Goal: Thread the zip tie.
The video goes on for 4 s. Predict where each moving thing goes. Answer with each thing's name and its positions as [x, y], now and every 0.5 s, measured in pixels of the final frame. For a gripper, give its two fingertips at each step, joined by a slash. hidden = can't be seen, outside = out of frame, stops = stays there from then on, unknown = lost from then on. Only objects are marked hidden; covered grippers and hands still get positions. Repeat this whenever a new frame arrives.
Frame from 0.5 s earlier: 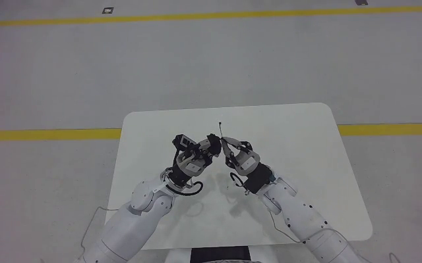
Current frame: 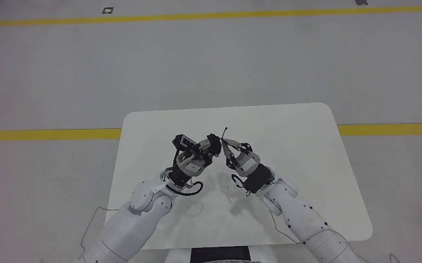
black zip tie: [223, 135] [225, 138] [226, 141] [227, 143] [225, 144] [225, 144] [224, 146] [219, 156] [219, 156]
robot's left gripper: [219, 137]/[218, 136] [219, 137]/[218, 136] [219, 137]/[218, 136] [219, 137]/[218, 136] [219, 137]/[218, 136] [219, 137]/[218, 136] [217, 138]/[217, 138] [211, 147]/[210, 147] [211, 147]/[210, 147]
robot's right gripper: [222, 140]/[222, 140] [222, 142]/[223, 141] [225, 141]/[225, 141] [241, 147]/[265, 129] [292, 151]/[331, 127] [308, 148]/[346, 127] stops

